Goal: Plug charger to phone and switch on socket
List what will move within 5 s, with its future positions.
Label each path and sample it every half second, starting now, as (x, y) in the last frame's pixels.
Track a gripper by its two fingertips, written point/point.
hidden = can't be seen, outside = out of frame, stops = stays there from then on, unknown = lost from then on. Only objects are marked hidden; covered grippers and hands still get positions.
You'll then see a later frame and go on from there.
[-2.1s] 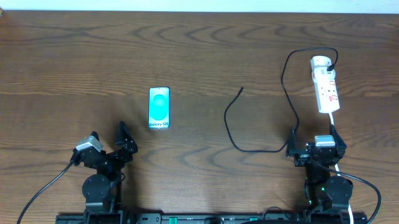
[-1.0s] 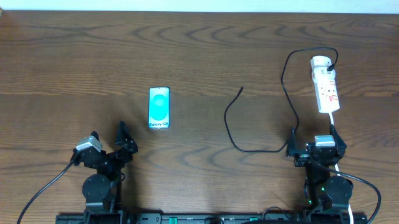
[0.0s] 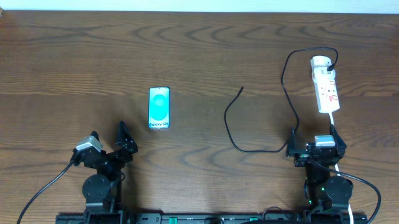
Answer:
robot's left gripper: (94, 131)/(120, 124) (86, 117)/(117, 111) (97, 66)/(130, 60) (114, 70)/(144, 69) (114, 69)/(146, 69) (133, 76)/(164, 77) (139, 88)/(169, 87) (139, 91)/(168, 90) (141, 98)/(169, 97) (145, 103)/(173, 102) (145, 103)/(173, 102)

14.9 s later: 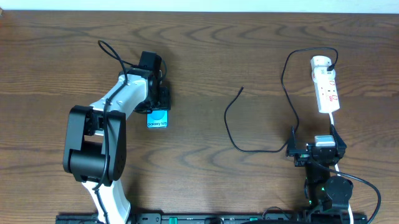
Galaxy phone with blue screen: (157, 107) (157, 107) (157, 106) (158, 103) (159, 93) (159, 83) (155, 74) (152, 71) (153, 73) (153, 70) (154, 67)
robot's left gripper: (151, 107)/(168, 106) (151, 107)/(168, 106) (151, 107)/(168, 106) (150, 101)/(168, 100) (147, 89)/(166, 89) (148, 82)/(168, 76) (151, 80)/(163, 65) (150, 80)/(153, 60) (154, 83)/(152, 60) (155, 81)/(152, 58) (157, 80)/(153, 57)

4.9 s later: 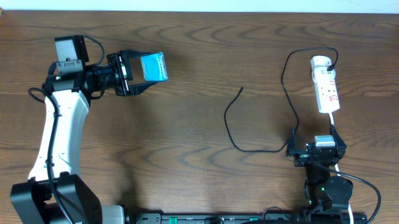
Galaxy phone with blue screen: (154, 67) (155, 67) (153, 69) (149, 84) (144, 97) (136, 104) (139, 105) stops
robot's left gripper: (156, 80)/(153, 57) (157, 80)/(154, 57) (154, 79)/(152, 57) (143, 88)/(149, 69) (139, 102)/(151, 86) (129, 110)/(141, 94) (131, 111)/(144, 94) (131, 110)/(144, 94) stops
robot's right gripper: (292, 128)/(328, 126) (292, 128)/(328, 126) (292, 128)/(328, 126) (292, 128)/(328, 126) (292, 128)/(328, 126) (292, 128)/(328, 126) (286, 127)/(321, 122) (286, 110)/(320, 104) (271, 93)/(300, 92) (244, 67)/(277, 69) (233, 54)/(261, 68)

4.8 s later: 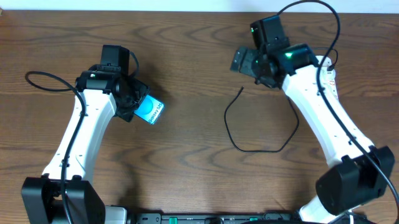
robot's right gripper: (236, 61)/(265, 73) (240, 61)/(262, 79) (228, 78)/(246, 97) (232, 74)/(249, 92) (236, 74)/(253, 91) (236, 75)/(252, 91) (235, 77)/(252, 93) (234, 80)/(251, 95) (234, 84)/(250, 99) (234, 88)/(249, 101) (234, 88)/(248, 100)

